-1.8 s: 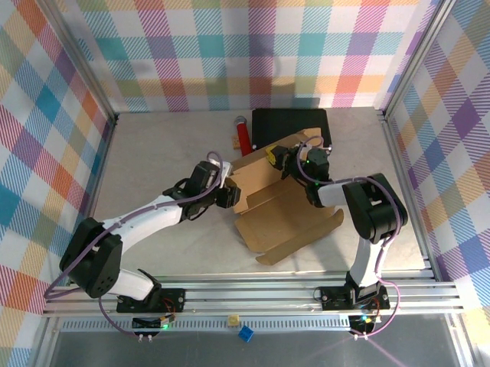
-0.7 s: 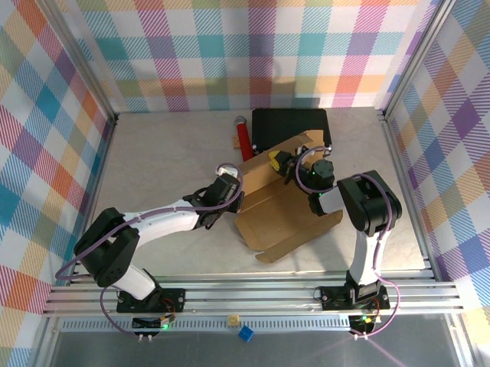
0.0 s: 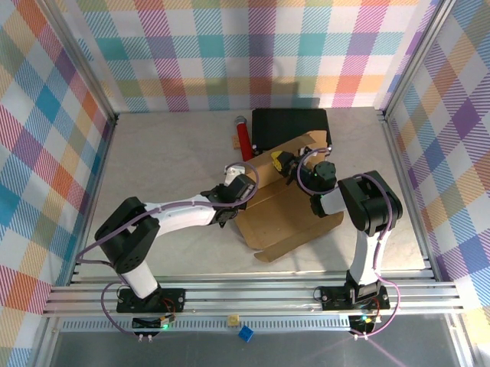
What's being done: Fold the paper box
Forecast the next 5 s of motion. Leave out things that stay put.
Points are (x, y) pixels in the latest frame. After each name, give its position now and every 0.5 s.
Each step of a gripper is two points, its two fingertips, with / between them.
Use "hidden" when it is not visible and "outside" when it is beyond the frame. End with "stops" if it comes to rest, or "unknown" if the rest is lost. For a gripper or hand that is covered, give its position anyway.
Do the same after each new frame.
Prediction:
brown cardboard box: (284, 196) (283, 195) (283, 195) (283, 195) (275, 195) (261, 194) (250, 195) (249, 196) (249, 198) stops
robot's left gripper: (227, 188)/(237, 190) (228, 186)/(234, 187) (229, 184)/(229, 184) (226, 182)/(233, 182) (229, 178)/(230, 178) (219, 173)/(220, 173) (202, 168)/(203, 168) stops
robot's right gripper: (272, 155)/(272, 155) (273, 154)/(273, 154) (274, 154)/(274, 154) (274, 153)/(274, 153) (275, 151)/(275, 151) (290, 129)/(291, 148) (306, 135)/(313, 150) (302, 137)/(306, 151) (291, 136)/(298, 149) (286, 140)/(292, 152) (284, 144)/(292, 157)

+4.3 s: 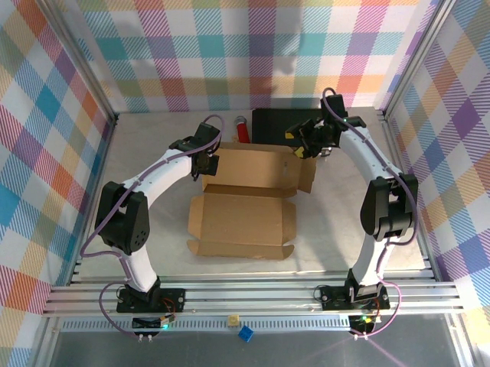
brown cardboard box: (248, 199) (248, 199) (247, 200) (250, 198) (250, 199) (251, 196) (250, 191) (248, 187) (246, 183) (249, 172) (253, 159)
robot's left gripper: (204, 166)/(204, 166) (204, 166)/(204, 166) (204, 166)/(205, 167) (205, 166)/(205, 166) (204, 167)/(204, 167) (204, 164)/(204, 164) (203, 162)/(203, 162) (201, 161)/(201, 161) (199, 161)/(200, 161) (195, 154)/(196, 154) (196, 152)/(197, 152)
robot's right gripper: (287, 138)/(294, 150) (285, 143)/(292, 156) (282, 144)/(287, 155) (280, 147)/(282, 150) (302, 153)/(308, 165) (304, 194)/(307, 198) (294, 180)/(298, 186) (284, 176)/(290, 183) (272, 170)/(279, 175) (290, 140)/(299, 146) (313, 148)/(316, 162)

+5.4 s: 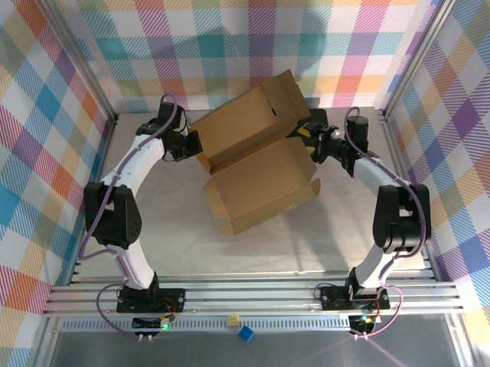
brown cardboard box: (255, 154) (255, 153) (254, 154) (253, 156) (254, 152) (251, 161) (251, 164) (249, 171) (249, 173) (250, 169) (250, 167)
robot's right gripper: (299, 131)/(299, 147) (287, 129)/(287, 142) (283, 131)/(284, 138) (283, 136)/(283, 136) (288, 130)/(296, 140) (302, 100)/(320, 102) (297, 114)/(308, 114) (294, 121)/(294, 121) (289, 122)/(289, 122) (266, 126)/(285, 120) (322, 69)/(329, 75)

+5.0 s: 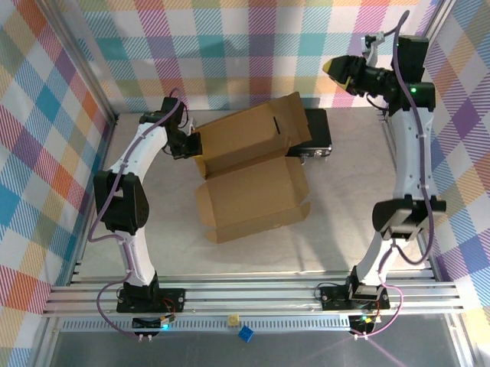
robot's right gripper: (323, 69)/(329, 76) (312, 107)/(313, 114) (294, 112)/(295, 118) (286, 116)/(289, 122) (278, 123)/(285, 127) (275, 128)/(285, 128) (273, 130)/(280, 129) (278, 129)/(278, 129) (272, 128)/(278, 126) (277, 125)/(277, 125) (283, 127)/(284, 127)

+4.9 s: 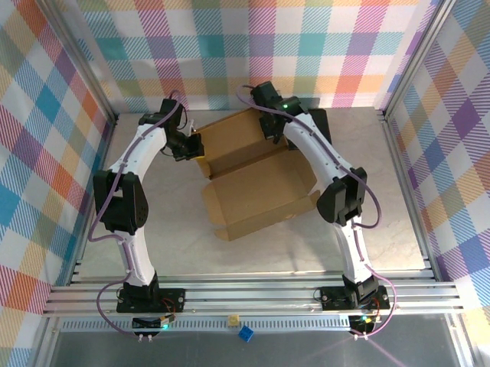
brown cardboard box: (253, 169) (253, 172) (252, 176) (250, 179) (250, 180) (250, 182) (247, 174) (241, 162) (242, 158) (238, 161) (235, 164)
robot's left gripper: (201, 156)/(202, 156) (203, 155)/(203, 155) (201, 156)/(201, 156) (200, 156)/(200, 156) (200, 157)/(200, 157) (199, 159)/(199, 159) (193, 160)/(194, 159) (185, 162)/(186, 161) (187, 161)/(187, 161) (186, 159)/(186, 159) (183, 175)/(191, 169)
robot's right gripper: (282, 126)/(282, 126) (284, 128)/(284, 127) (285, 133)/(285, 133) (286, 137)/(286, 137) (286, 137)/(286, 137) (282, 141)/(290, 139) (282, 132)/(304, 133) (285, 173)/(301, 189) (270, 184)/(279, 199) (271, 182)/(271, 182) (278, 182)/(278, 182)

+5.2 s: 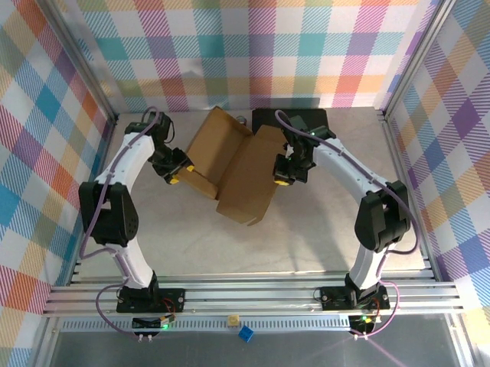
brown cardboard box: (234, 165) (232, 169) (231, 173) (230, 174) (230, 174) (222, 173) (220, 174) (219, 175) (216, 175) stops
robot's left gripper: (179, 180)/(189, 171) (174, 191)/(187, 182) (181, 214)/(189, 199) (195, 215)/(199, 199) (196, 222)/(200, 207) (200, 217)/(202, 208) (201, 214)/(201, 213) (205, 219)/(207, 216) (194, 218)/(201, 207) (185, 211)/(193, 199) (182, 213)/(187, 207)
robot's right gripper: (278, 182)/(278, 182) (280, 174)/(280, 174) (278, 177)/(278, 177) (277, 177)/(277, 177) (276, 176)/(276, 176) (268, 173)/(268, 173) (265, 173)/(265, 173) (255, 164)/(255, 164) stops

